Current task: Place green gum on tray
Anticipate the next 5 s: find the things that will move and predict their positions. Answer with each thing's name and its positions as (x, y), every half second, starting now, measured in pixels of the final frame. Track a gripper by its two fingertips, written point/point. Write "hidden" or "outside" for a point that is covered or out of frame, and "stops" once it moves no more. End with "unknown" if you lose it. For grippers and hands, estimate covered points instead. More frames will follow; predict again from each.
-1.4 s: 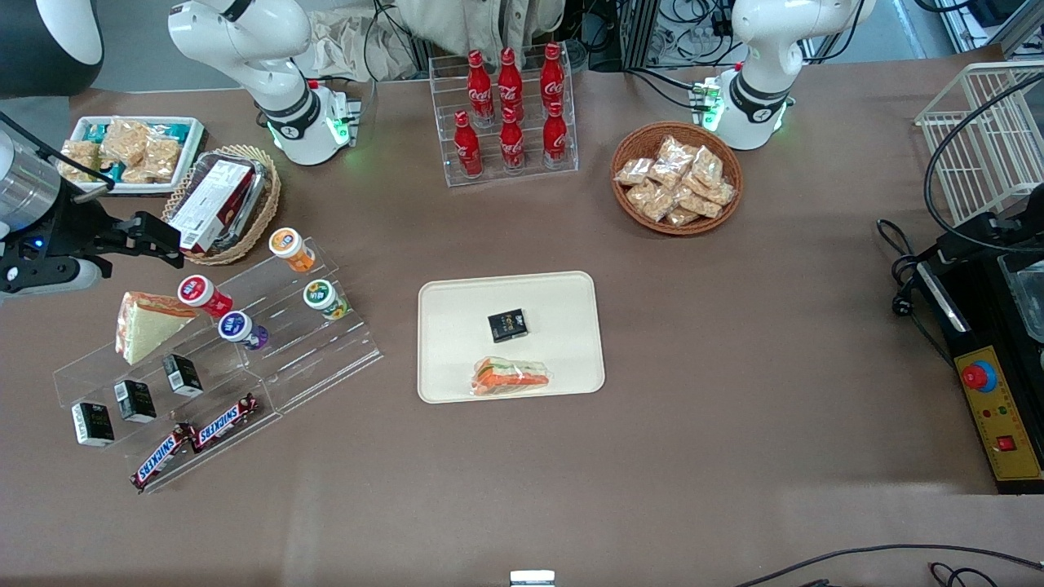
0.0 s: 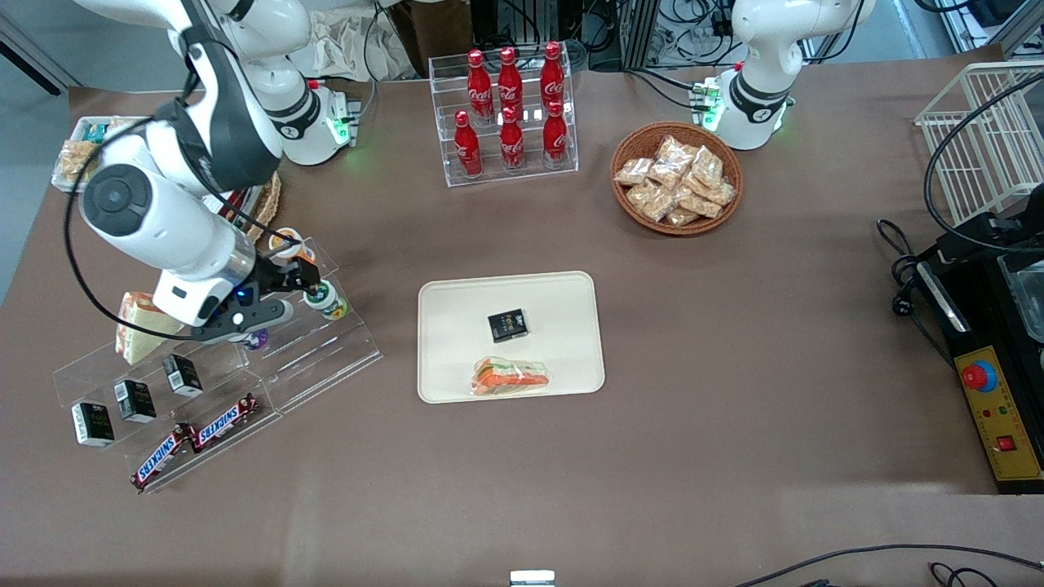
green gum bottle: (325, 298) (325, 298) (325, 298) (325, 298) (310, 289) (325, 276) (387, 269) (434, 280) (453, 300) stops
gripper: (262, 307)/(313, 291) (287, 315)/(333, 301) (296, 310)/(339, 296) (308, 307)/(335, 299) (292, 299)/(322, 290) (255, 260)/(290, 250) (362, 224)/(398, 222) (420, 286)/(450, 288) (439, 293)/(465, 296) (433, 298)/(465, 301) (428, 297)/(469, 302)

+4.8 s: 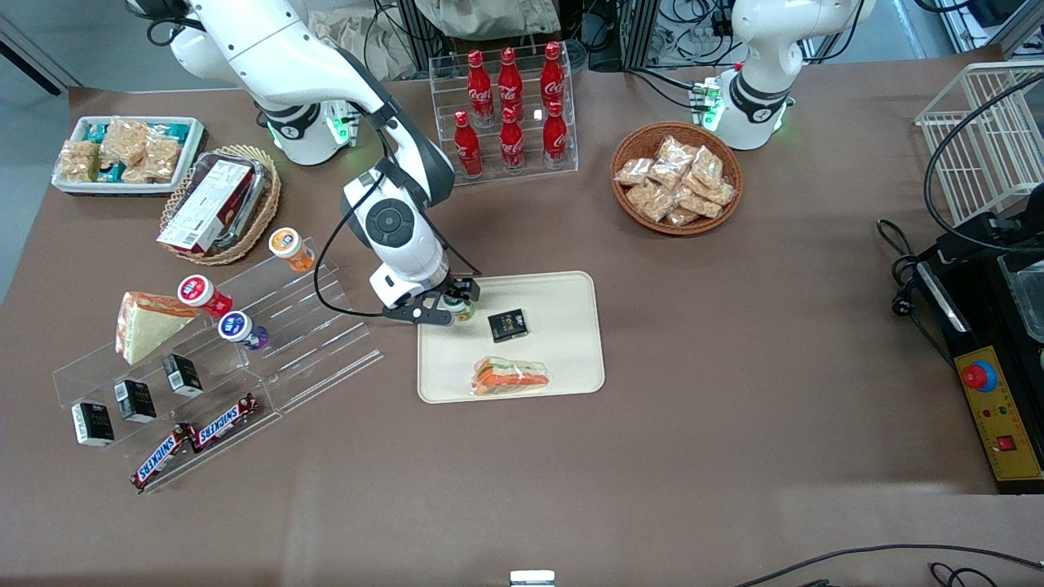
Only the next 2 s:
gripper: (428, 297)/(469, 302) (429, 298)/(470, 305) (418, 273)/(467, 282) (311, 253)/(370, 258) (120, 289)/(183, 282)

